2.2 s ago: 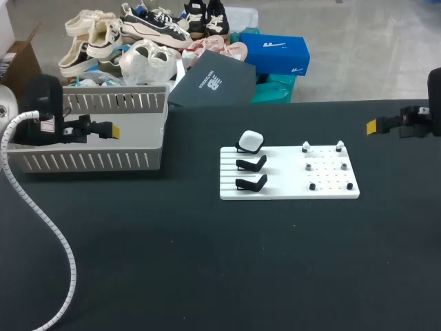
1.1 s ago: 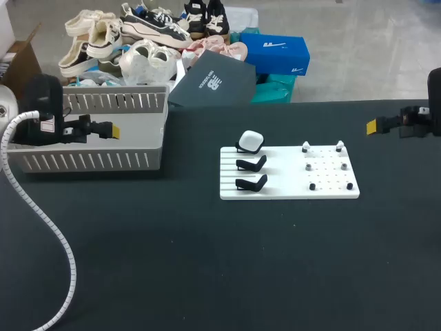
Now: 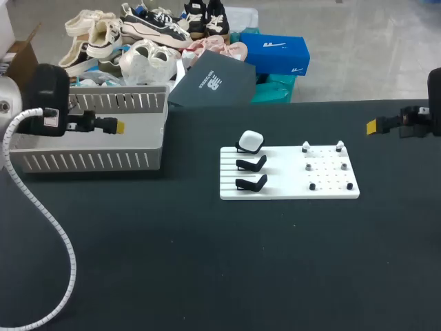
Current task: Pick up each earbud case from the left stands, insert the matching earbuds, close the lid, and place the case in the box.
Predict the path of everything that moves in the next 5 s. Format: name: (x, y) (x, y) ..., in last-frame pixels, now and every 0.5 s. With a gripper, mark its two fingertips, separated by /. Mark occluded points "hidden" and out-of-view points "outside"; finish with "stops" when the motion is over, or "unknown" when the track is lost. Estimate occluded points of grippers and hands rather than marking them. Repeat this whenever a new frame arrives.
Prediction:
robot's left gripper: (90, 130)/(122, 131) (120, 104)/(144, 120) (149, 95)/(160, 120) (180, 96)/(185, 123) (207, 111)/(208, 133) (219, 122)/(219, 141) (227, 129)/(228, 141) (233, 131)/(233, 146) (237, 136)/(238, 148) (242, 137)/(243, 148) (246, 138)/(247, 149)

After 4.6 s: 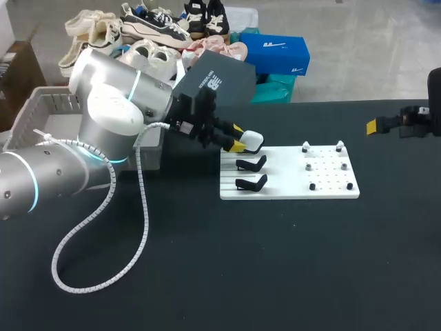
white earbud case: (251, 141) (251, 141) (251, 140) (249, 133) (245, 123) (236, 122) (232, 128) (231, 128) (246, 138) (260, 147) (265, 149)
robot's left gripper: (243, 137)/(244, 148) (247, 138)/(248, 148) (249, 139)/(249, 147) (247, 136)/(247, 142) (244, 122)/(243, 129) (236, 121)/(234, 129) (231, 126)/(230, 135) (230, 127)/(230, 136) (248, 141)/(248, 148) (258, 147)/(258, 155) (263, 150)/(264, 157)
robot's right gripper: (370, 131)/(400, 133) (370, 131)/(400, 133) (370, 131)/(400, 133) (370, 131)/(400, 133) (370, 131)/(400, 133) (370, 131)/(400, 133) (370, 131)/(400, 133) (370, 131)/(400, 133) (370, 131)/(400, 133) (361, 135)/(390, 132) (335, 152)/(363, 142)

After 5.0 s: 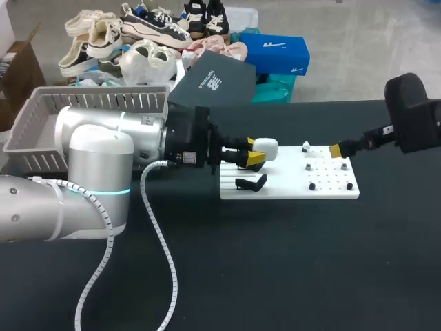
robot's right gripper: (335, 152)/(363, 142) (310, 159)/(337, 147) (286, 160)/(313, 149) (275, 160)/(302, 149) (271, 159)/(298, 149) (268, 157)/(295, 148) (268, 155)/(295, 147) (268, 153)/(296, 145) (268, 145)/(296, 136) (288, 127)/(317, 113) (328, 131)/(361, 121)

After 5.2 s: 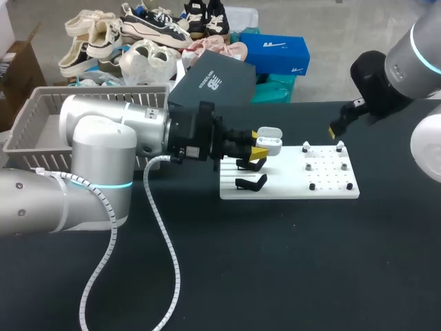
robot's right gripper: (335, 134)/(368, 122) (333, 137)/(365, 118) (333, 146)/(355, 133) (335, 148)/(353, 139) (334, 150)/(349, 141) (337, 148)/(348, 142) (337, 149)/(348, 144) (341, 149)/(346, 146) (340, 143)/(346, 140) (341, 118)/(346, 114) (325, 117)/(331, 112)

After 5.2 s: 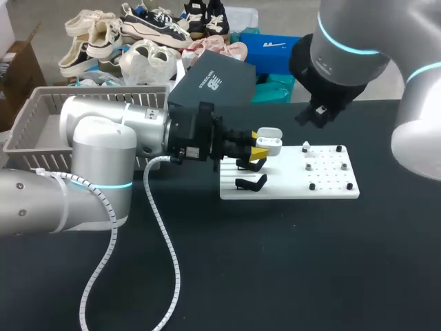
white earbud: hidden (306, 125) (304, 125) (301, 126) (295, 127) (293, 124) (286, 126) (279, 127) (271, 128) stops
robot's right gripper: (322, 123)/(328, 118) (300, 133)/(306, 128) (300, 131)/(306, 127) (305, 129)/(313, 126) (294, 131)/(302, 128) (291, 127)/(299, 126) (277, 131)/(284, 129) (273, 132)/(281, 131) (272, 130)/(279, 131) (270, 131)/(277, 131) (272, 126)/(279, 127)

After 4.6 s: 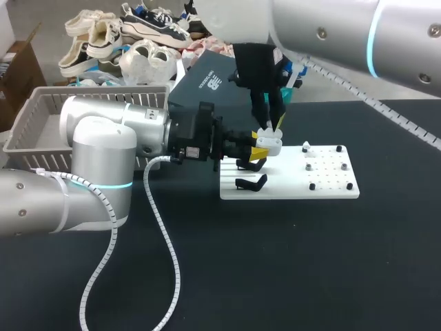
white earbud: (269, 127) (273, 126) (274, 131) (274, 134) (274, 135) (274, 135) (274, 136) (274, 139) stops
robot's right gripper: (269, 129)/(276, 130) (273, 127)/(280, 128) (275, 132)/(282, 133) (275, 135)/(282, 137) (274, 136)/(281, 138) (274, 137)/(281, 139) (274, 138)/(281, 140) (275, 142)/(281, 144) (270, 141)/(281, 144) (272, 129)/(284, 132) (301, 109)/(316, 113)

